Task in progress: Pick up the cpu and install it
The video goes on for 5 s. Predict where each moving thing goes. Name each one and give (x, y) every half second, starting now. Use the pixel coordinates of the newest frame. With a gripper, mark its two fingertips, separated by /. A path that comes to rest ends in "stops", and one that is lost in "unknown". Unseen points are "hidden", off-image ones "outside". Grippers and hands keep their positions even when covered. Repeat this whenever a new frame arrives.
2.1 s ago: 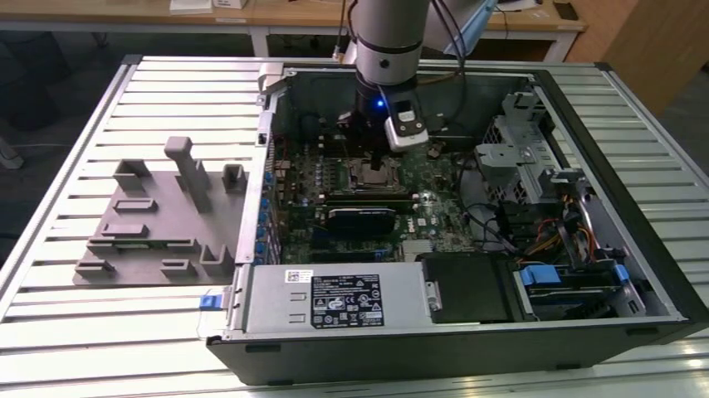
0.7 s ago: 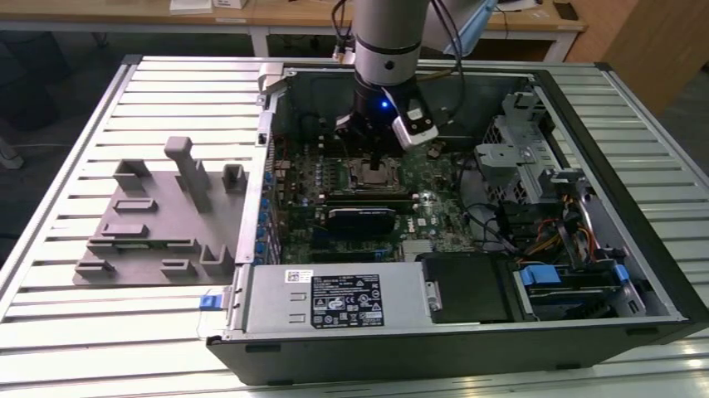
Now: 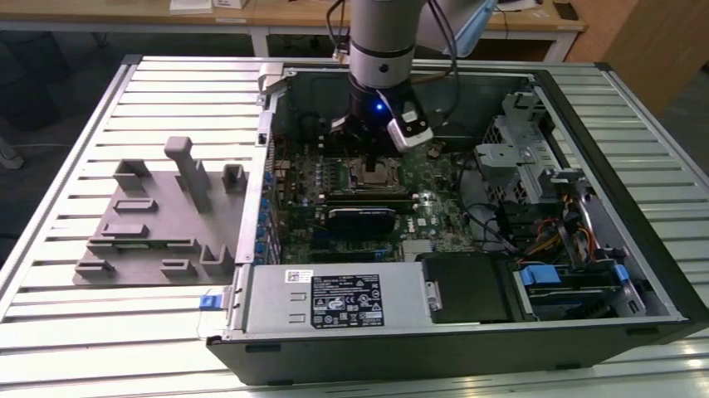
gripper: (369, 172)/(369, 172) (366, 173)/(366, 173) (361, 175)/(361, 175) (357, 176)/(357, 177) (356, 178)/(356, 178) (356, 179)/(356, 179) (356, 180)/(356, 180) (356, 179)/(356, 179) (356, 176)/(356, 176) (357, 173)/(356, 173) (357, 169)/(357, 169)

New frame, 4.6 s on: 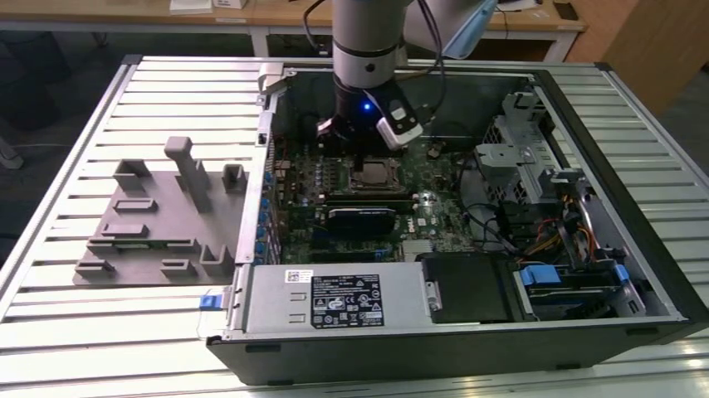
gripper: (357, 172)/(357, 172) (357, 169)/(357, 169) (357, 169)/(357, 169) (361, 169)/(360, 169) (368, 168)/(368, 168) (374, 167)/(374, 167) (375, 166)/(375, 166) (376, 160)/(376, 160) stops

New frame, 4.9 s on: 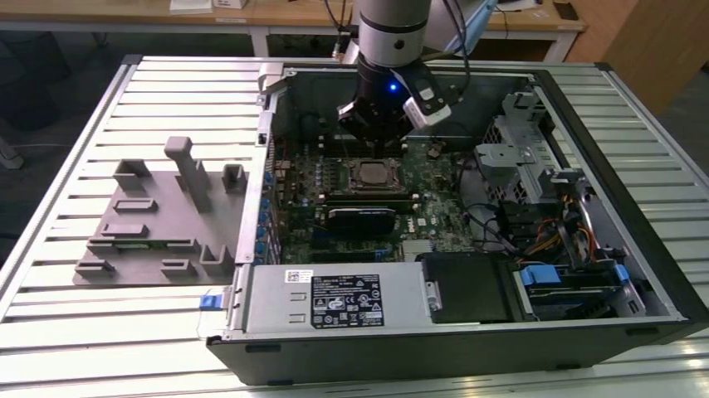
gripper: (376, 159)/(376, 159) (375, 159)/(375, 159) (369, 160)/(368, 160) (362, 160)/(361, 160) (353, 161)/(353, 161) (347, 162)/(347, 162) (345, 162)/(344, 162) (342, 163)/(342, 163) (339, 162)/(339, 162) (336, 158)/(336, 158) (335, 150)/(334, 150)

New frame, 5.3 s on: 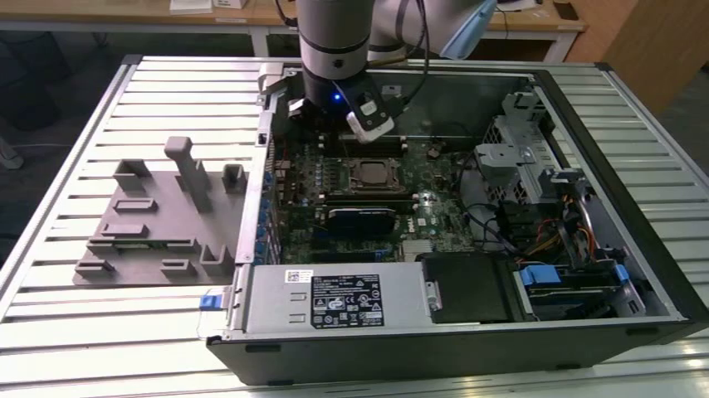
gripper: (334, 145)/(333, 145) (333, 143)/(333, 143) (333, 143)/(333, 143) (333, 141)/(332, 141) (333, 139)/(332, 139) (332, 138)/(332, 138) (332, 136)/(332, 136) (332, 136)/(332, 136) (336, 136)/(336, 136) (343, 136)/(342, 136) (349, 137)/(348, 137)

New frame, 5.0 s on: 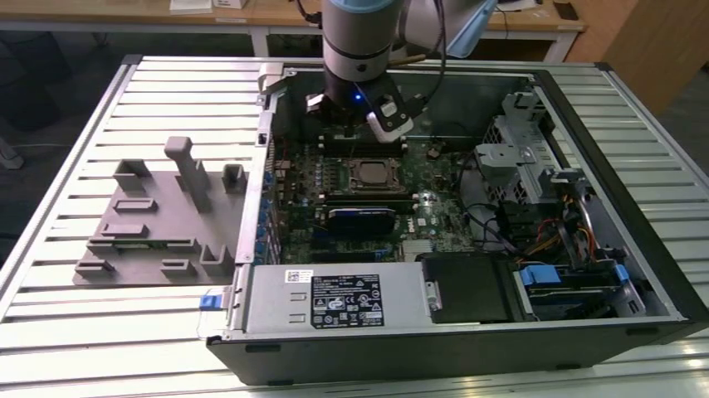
thin metal CPU socket lever: (354, 145) (369, 150) stops
gripper: (349, 137)/(348, 137) (355, 137)/(355, 137) (355, 137)/(355, 137) (358, 138)/(358, 138) (360, 138)/(359, 138) (361, 138)/(361, 138) (363, 139)/(362, 139) (364, 139)/(364, 139) (366, 139)/(366, 139) (368, 141)/(368, 141) (370, 144)/(369, 144)

